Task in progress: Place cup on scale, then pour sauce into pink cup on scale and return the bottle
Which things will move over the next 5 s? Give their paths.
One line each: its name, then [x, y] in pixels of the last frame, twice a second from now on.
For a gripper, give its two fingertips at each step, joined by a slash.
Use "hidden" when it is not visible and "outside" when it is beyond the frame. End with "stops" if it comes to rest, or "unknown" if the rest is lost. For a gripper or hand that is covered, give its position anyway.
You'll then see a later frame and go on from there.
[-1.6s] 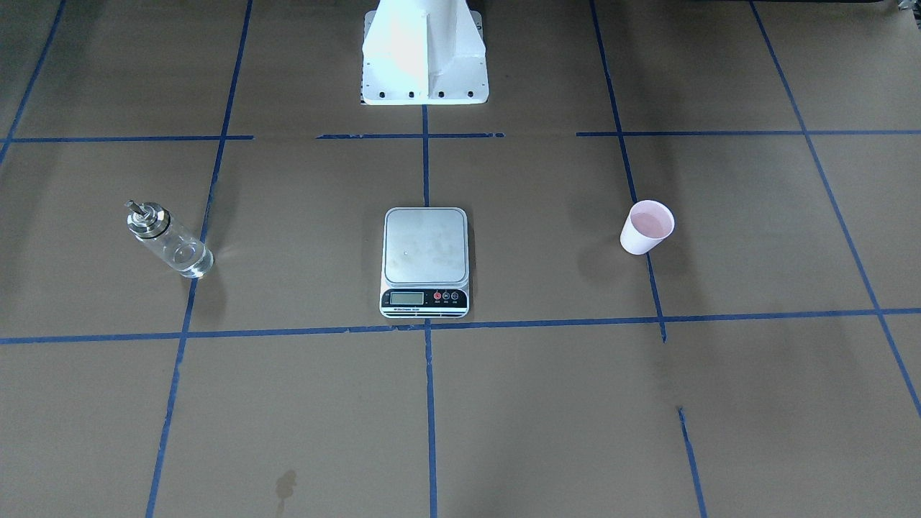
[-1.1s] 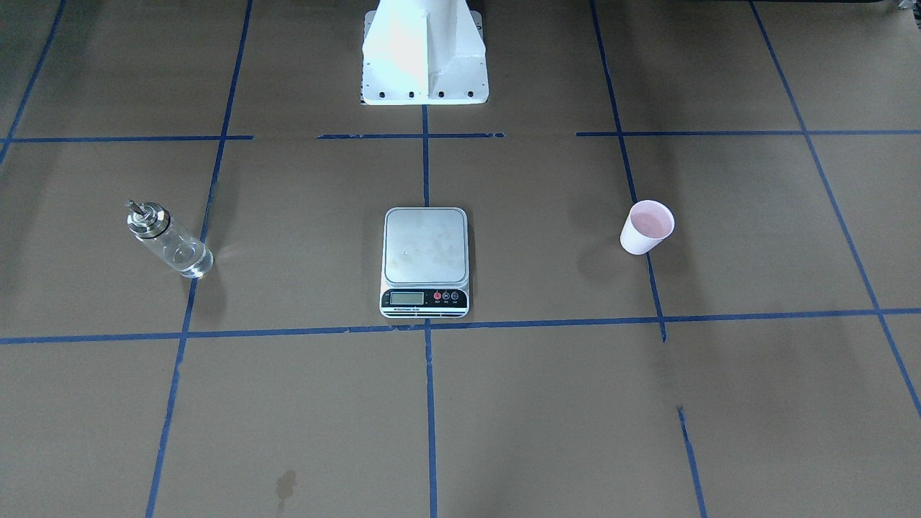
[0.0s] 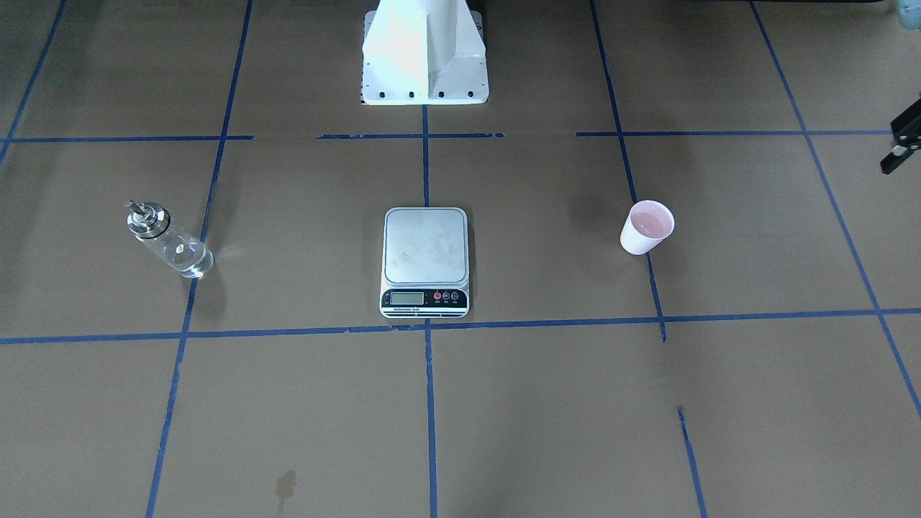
robot's left gripper: outside/[882, 170] [820, 209]/[757, 193] [757, 217]/[701, 215] [739, 215]/[687, 217] [709, 215]/[661, 221] [698, 216]/[650, 221] [691, 214]/[644, 219] [691, 216]/[645, 220] [686, 219]/[647, 223] [674, 223]/[653, 225] [663, 223]/[661, 223]

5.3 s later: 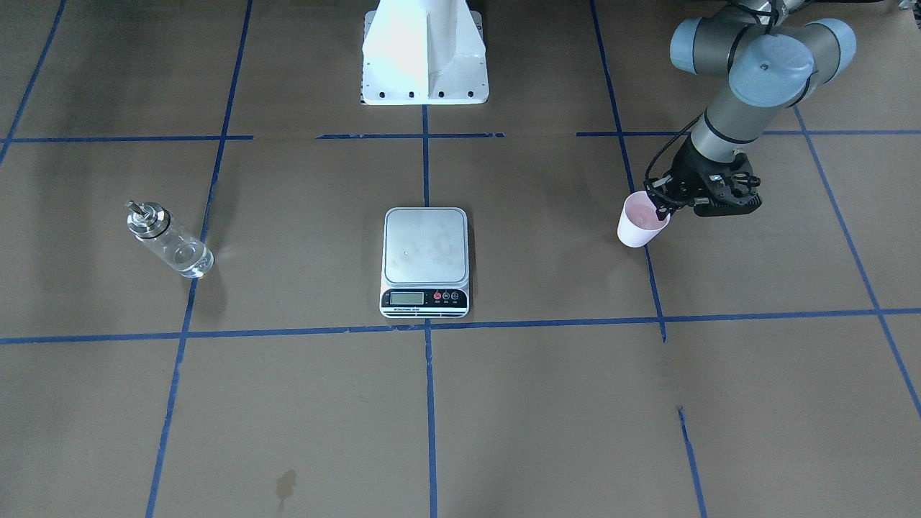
pink plastic cup: [642, 219] [599, 210] [557, 201] [502, 204] [459, 216] [438, 230] [423, 238] stops
robot's left gripper: [662, 216]/[660, 216] [640, 205]/[639, 205] [589, 192]/[588, 192] [526, 200]/[525, 200] [471, 210]/[469, 210] [453, 216]/[451, 217] [443, 233]/[442, 233] [448, 232]/[446, 232] [446, 227]/[444, 227] [466, 211]/[434, 218] [501, 177]/[448, 181]
robot's right gripper: outside outside outside [22, 180]/outside [59, 144]/outside [80, 130]/[14, 132] [91, 123]/[26, 126] [92, 122]/[28, 124] [93, 121]/[28, 124] [93, 120]/[29, 123] [120, 107]/[59, 108]

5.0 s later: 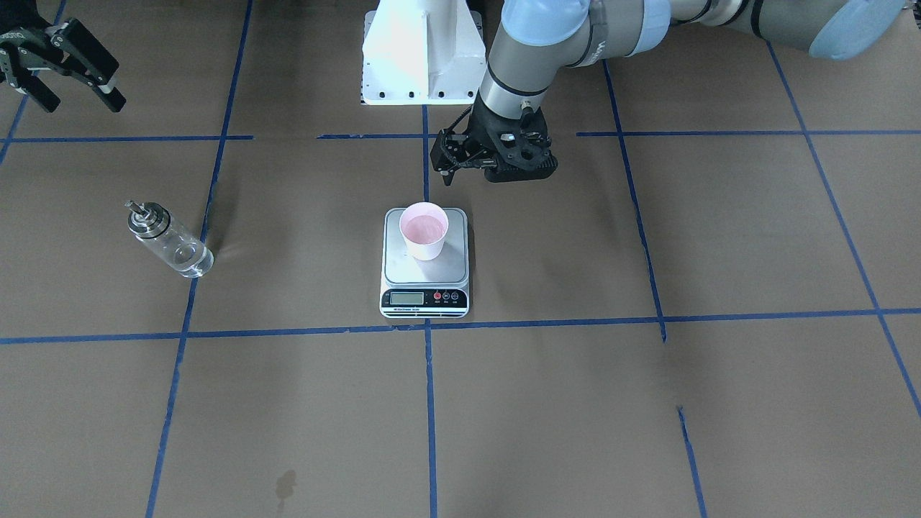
robot's left gripper: [501, 177]/[448, 181] [533, 177]/[478, 177] [588, 187]/[530, 182] [652, 199]/[591, 190] [674, 204]/[613, 194] [693, 208]/[631, 198] [729, 216]/[666, 201] [777, 224]/[711, 207] stops
robot's right gripper: [121, 107]/[60, 108] [158, 120]/[94, 114] [150, 126]/[88, 125] [161, 148]/[101, 150] [180, 178]/[125, 183] [185, 180]/[130, 186] [179, 189]/[123, 193] [191, 196]/[134, 200] [209, 200]/[153, 205] [208, 205]/[152, 210] [202, 209]/[146, 214]

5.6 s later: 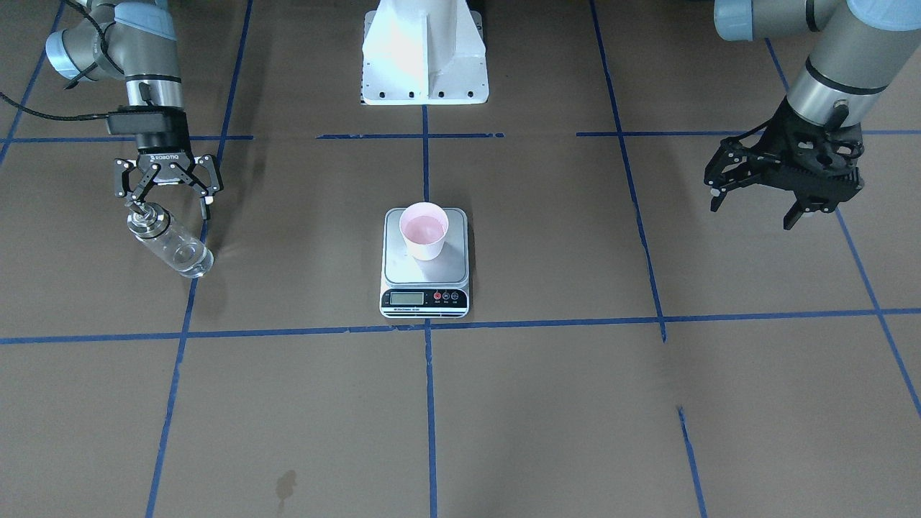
clear glass bottle with metal spout: [173, 242] [173, 242] [173, 242] [173, 242] [174, 242] [174, 242] [176, 244] [172, 242] [161, 238] [175, 231] [204, 229]
robot's left gripper: [783, 224]/[716, 208] [783, 225]/[716, 209] [781, 225]/[715, 209] [781, 225]/[714, 208] [781, 224]/[714, 207] [781, 223]/[714, 207] [781, 223]/[714, 207] [784, 223]/[716, 207] [796, 224]/[727, 206] [807, 225]/[737, 206] [810, 226]/[739, 208]
robot's right gripper: [204, 220]/[147, 224] [210, 230]/[153, 234] [203, 236]/[145, 239] [207, 238]/[149, 241] [210, 249]/[153, 252] [216, 257]/[159, 260] [211, 261]/[159, 264] [198, 267]/[156, 272] [188, 264]/[142, 270] [210, 257]/[160, 262] [226, 258]/[175, 261]

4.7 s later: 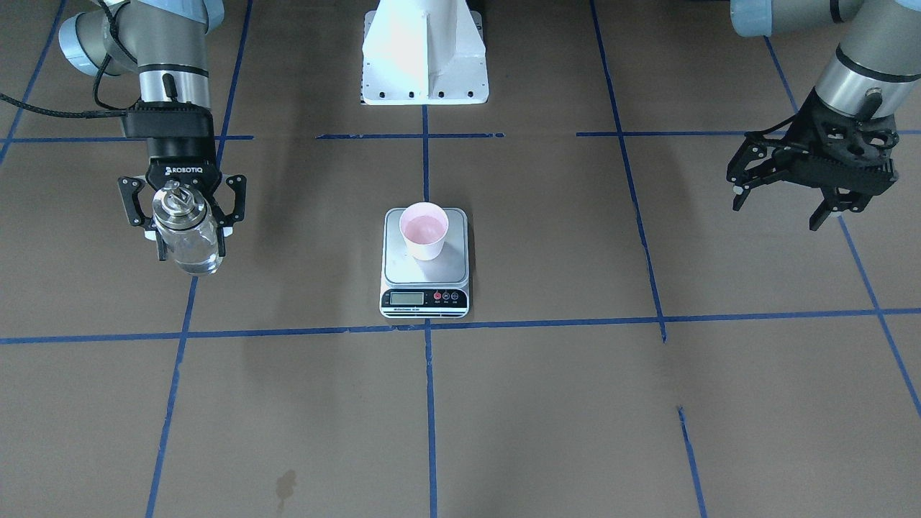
clear glass bottle with metal spout: [189, 227] [218, 230] [247, 233] [269, 225] [288, 217] [296, 218] [303, 219] [311, 220] [317, 221] [322, 223] [324, 224]
robot's left gripper: [809, 225]/[739, 207] [810, 226]/[740, 208] [817, 229]/[746, 211] [894, 249]/[816, 229] outside/[916, 245] outside outside outside stops
robot's right gripper: [220, 256]/[169, 259] [229, 257]/[177, 259] [258, 258]/[213, 260] [294, 251]/[255, 248] [294, 244]/[260, 237] [292, 241]/[266, 229] [305, 245]/[287, 232] [304, 247]/[290, 233] [312, 249]/[304, 234] stops

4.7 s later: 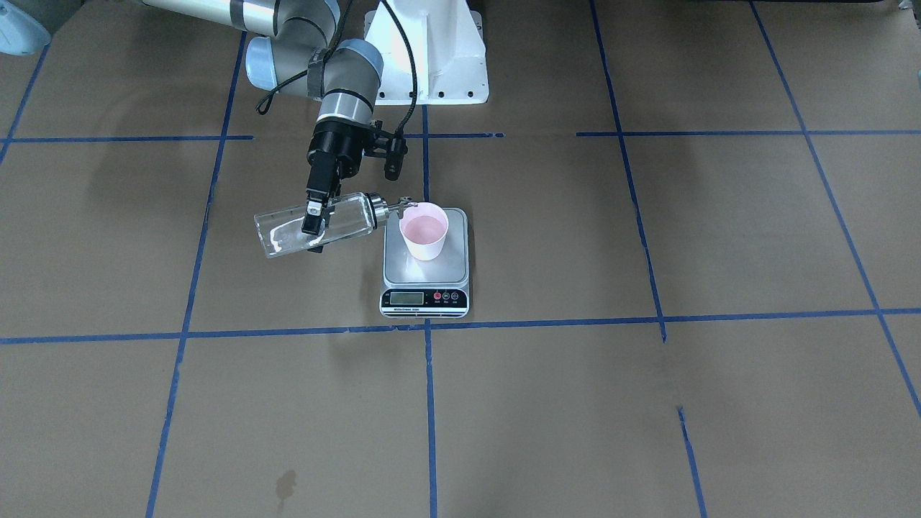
clear glass bottle with metal spout: [325, 223] [322, 225] [319, 226] [318, 226] [317, 227] [317, 227] [317, 225] [319, 223] [320, 221] [319, 215] [316, 206]
robot's right gripper: [313, 250]/[310, 234] [309, 252]/[308, 235] [306, 253]/[306, 235] [305, 253]/[305, 236] [304, 254]/[304, 237] [303, 253]/[303, 236] [304, 253]/[303, 235] [307, 251]/[305, 233] [309, 250]/[304, 231] [318, 249]/[307, 230] [338, 240]/[311, 228]

